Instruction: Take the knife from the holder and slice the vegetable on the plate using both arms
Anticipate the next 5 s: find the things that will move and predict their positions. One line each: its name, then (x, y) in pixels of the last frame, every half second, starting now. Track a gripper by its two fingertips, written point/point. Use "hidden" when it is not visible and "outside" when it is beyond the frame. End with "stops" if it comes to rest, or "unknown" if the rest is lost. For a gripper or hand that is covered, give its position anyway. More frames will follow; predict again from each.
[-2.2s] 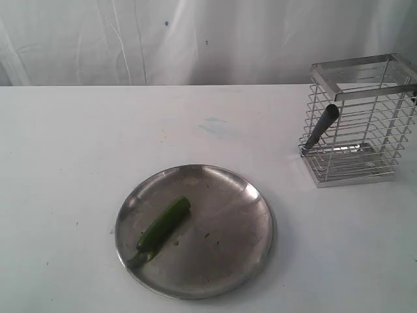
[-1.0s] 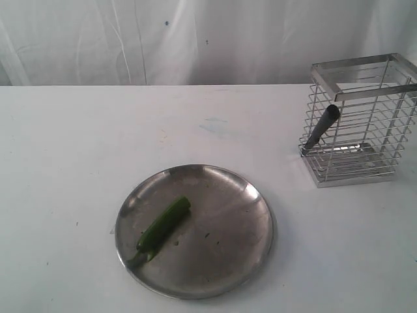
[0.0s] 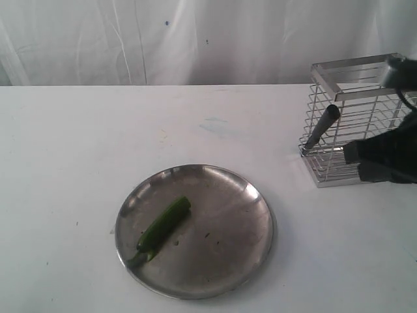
black-handled knife: (321, 129) (321, 129) (321, 129) (321, 129) (319, 129) (320, 121) (327, 100) (302, 135) (277, 169) (258, 189) (246, 207)
right gripper: (360, 172)/(345, 153) (334, 145)/(322, 130) (322, 127)/(308, 113) (323, 125)/(306, 112) (320, 124)/(304, 113) (327, 110)/(313, 99) (344, 84)/(335, 70) (333, 126)/(326, 112) (322, 168)/(318, 154) (297, 190)/(293, 177) (281, 227)/(279, 216)

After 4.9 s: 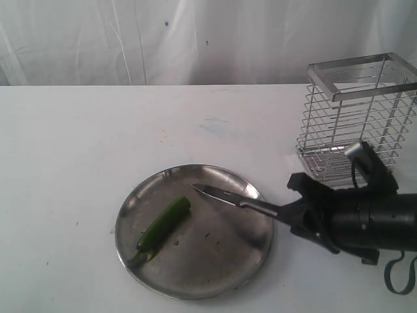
black-handled knife: (248, 203) (240, 222) (239, 223) (240, 226) (242, 230) (242, 230) (242, 230) (241, 230) (237, 230) (233, 230) (248, 205)
right gripper: (283, 220)/(280, 209) (275, 258)/(276, 246) (275, 260)/(282, 241) (276, 249)/(282, 227) (276, 236)/(281, 212) (276, 221)/(269, 205) (281, 223)/(256, 221) (288, 241)/(265, 242) (279, 259)/(267, 249) (270, 278)/(270, 257) (285, 250)/(290, 230)

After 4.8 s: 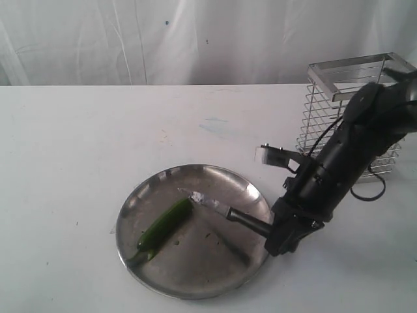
black-handled knife: (233, 215) (269, 192) (324, 115) (329, 97) (327, 94) (324, 96) (320, 108) (320, 112) (311, 133) (282, 162) (235, 202)
long green vegetable: (164, 225) (164, 225) (164, 225) (164, 225) (164, 225) (164, 225) (164, 225) (165, 224) (171, 212) stops
left gripper: outside outside outside outside outside (81, 266)/(125, 224) (124, 261)/(149, 225) (142, 262)/(159, 228) (153, 246)/(169, 213) (148, 232)/(170, 204) (152, 176)/(161, 166)
right gripper: (270, 252)/(274, 231) (307, 248)/(315, 227) (364, 234)/(351, 189) (354, 213)/(342, 173) (347, 203)/(335, 171) (345, 204)/(333, 173) (334, 200)/(329, 177) (330, 198)/(328, 177) (324, 213)/(322, 195) (302, 229)/(306, 211) (240, 254)/(243, 240)

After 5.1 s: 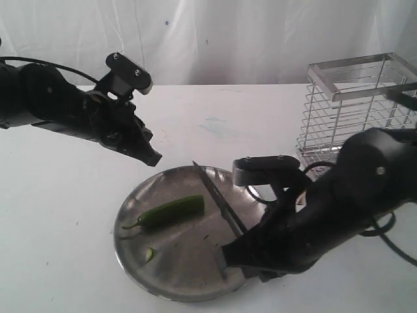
black-handled knife: (225, 210) (220, 214) (216, 218) (214, 219) (216, 218) (216, 218) (216, 217) (216, 216) (214, 216) (208, 220) (207, 216)
left gripper: (154, 163)/(158, 156) (161, 172)/(166, 165) (168, 181)/(174, 174) (176, 178)/(180, 171) (183, 167)/(187, 160) (183, 157)/(186, 149) (172, 146)/(175, 138) (160, 135)/(164, 126) (161, 140)/(166, 131) (171, 150)/(175, 140) (176, 152)/(180, 144)
right gripper: (225, 260)/(228, 246) (212, 262)/(213, 249) (199, 264)/(199, 251) (195, 266)/(194, 254) (196, 269)/(195, 256) (196, 272)/(195, 259) (194, 278)/(193, 265) (193, 284)/(191, 271) (187, 286)/(185, 273) (181, 290)/(179, 277) (180, 286)/(177, 273)

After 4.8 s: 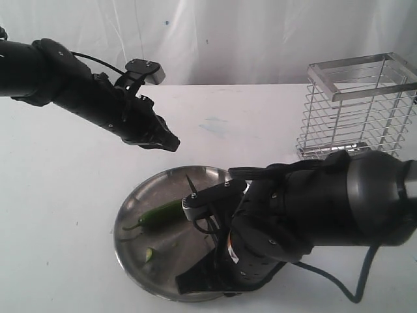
black-handled knife: (207, 220) (207, 209) (207, 215) (209, 218) (209, 218) (209, 219) (209, 219) (209, 221) (209, 227) (208, 232) (208, 237)
long green vegetable: (170, 213) (170, 213) (170, 213) (170, 213) (170, 213) (170, 213) (170, 213) (170, 215) (167, 219) (165, 223) (163, 227)
round steel plate: (194, 233) (194, 233) (194, 233) (194, 233) (194, 233) (194, 233) (194, 233) (194, 235) (193, 238) (192, 241) (194, 246)
small green vegetable slice: (149, 254) (149, 254) (149, 254) (149, 254) (149, 254) (149, 254) (149, 254) (150, 257) (150, 262) (150, 267) (153, 277)
left gripper: (174, 150)/(178, 142) (179, 155)/(183, 147) (180, 156)/(184, 148) (188, 158)/(192, 150) (193, 173)/(197, 165) (197, 188)/(201, 179) (194, 196)/(199, 188) (194, 197)/(199, 189) (192, 197)/(197, 189) (190, 198)/(195, 189) (190, 202)/(195, 194)
right gripper: (180, 291)/(178, 278) (179, 280)/(177, 267) (177, 282)/(174, 269) (179, 286)/(177, 272) (179, 286)/(177, 273) (179, 287)/(177, 273) (179, 287)/(177, 273) (180, 290)/(178, 276) (182, 295)/(179, 281) (183, 301)/(180, 287) (185, 303)/(181, 289)

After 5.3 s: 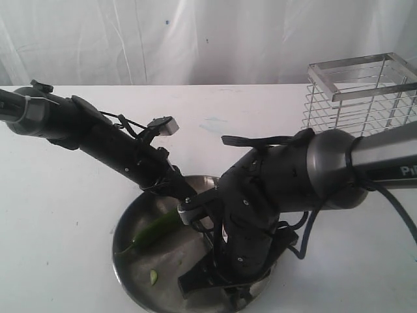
black-handled knife: (208, 235) (210, 232) (211, 232) (213, 234) (215, 236) stops
long green vegetable: (162, 226) (163, 224) (165, 224) (168, 226) (170, 229) (172, 232) stops
round steel plate: (194, 246) (194, 246) (196, 247) (198, 249) (200, 250) (203, 251) stops
small green vegetable slice: (153, 277) (154, 276) (155, 278) (158, 280) (160, 281) (162, 283) stops
left gripper: (191, 203)/(195, 194) (189, 194)/(194, 186) (183, 181)/(188, 173) (185, 188)/(190, 181) (190, 196)/(195, 189) (189, 208)/(194, 200) (187, 184)/(193, 176) (176, 197)/(186, 185) (162, 222)/(178, 205) (149, 246)/(170, 224) (146, 252)/(169, 229)
right gripper: (184, 294)/(180, 280) (185, 290)/(181, 275) (188, 290)/(184, 276) (190, 292)/(186, 278) (194, 295)/(190, 281) (198, 297)/(194, 284) (198, 297)/(194, 284) (198, 298)/(194, 284) (198, 299)/(194, 285) stops

